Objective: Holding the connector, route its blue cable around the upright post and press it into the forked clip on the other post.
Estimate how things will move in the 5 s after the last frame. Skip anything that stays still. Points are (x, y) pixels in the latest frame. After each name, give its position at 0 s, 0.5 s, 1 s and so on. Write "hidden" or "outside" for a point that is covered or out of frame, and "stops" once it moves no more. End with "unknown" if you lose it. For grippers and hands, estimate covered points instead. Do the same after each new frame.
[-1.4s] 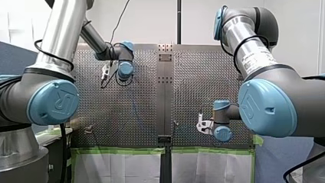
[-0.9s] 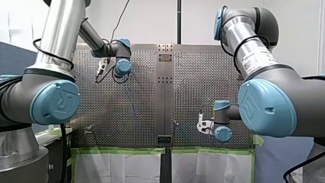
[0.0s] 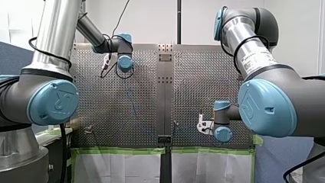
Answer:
robot's left gripper: (125, 67) (121, 70) (119, 73) (121, 69) (125, 69) (127, 73) (126, 82) (128, 94) (130, 104) (134, 105) (135, 106)

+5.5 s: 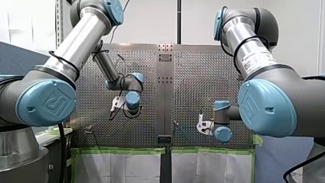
robot's left gripper: (134, 111) (135, 117) (135, 121) (136, 123) (139, 133) (146, 135) (151, 142) (159, 141) (162, 137) (162, 135) (163, 132)
robot's right gripper: (214, 123) (214, 123) (214, 123) (213, 123) (212, 122) (210, 122) (207, 121) (205, 121) (203, 121) (200, 121) (202, 125)

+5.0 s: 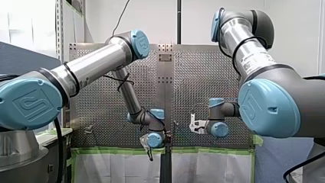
robot's left gripper: (163, 132) (163, 129) (164, 125) (166, 125) (166, 129) (164, 129) (163, 130) (163, 130) (165, 130) (164, 131) (163, 133)

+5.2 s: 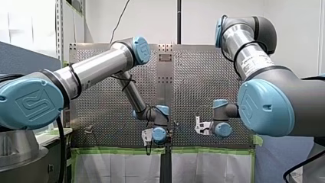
robot's left gripper: (164, 131) (163, 129) (161, 127) (161, 126) (159, 127) (159, 128) (164, 124) (168, 129) (171, 126) (175, 129) (174, 129)
robot's right gripper: (208, 126) (211, 130) (214, 125) (218, 122) (226, 121) (227, 121) (225, 121) stops

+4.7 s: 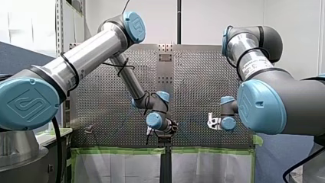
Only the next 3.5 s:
blue cable with connector: (155, 122) (155, 122) (153, 122) (150, 124) (148, 125) (146, 125) (144, 125) (142, 125)
robot's left gripper: (175, 129) (174, 129) (174, 124) (172, 113) (166, 104) (162, 95) (158, 87) (152, 93)
robot's right gripper: (224, 123) (223, 123) (224, 123) (224, 123) (224, 123) (224, 124) (221, 117) (216, 106)

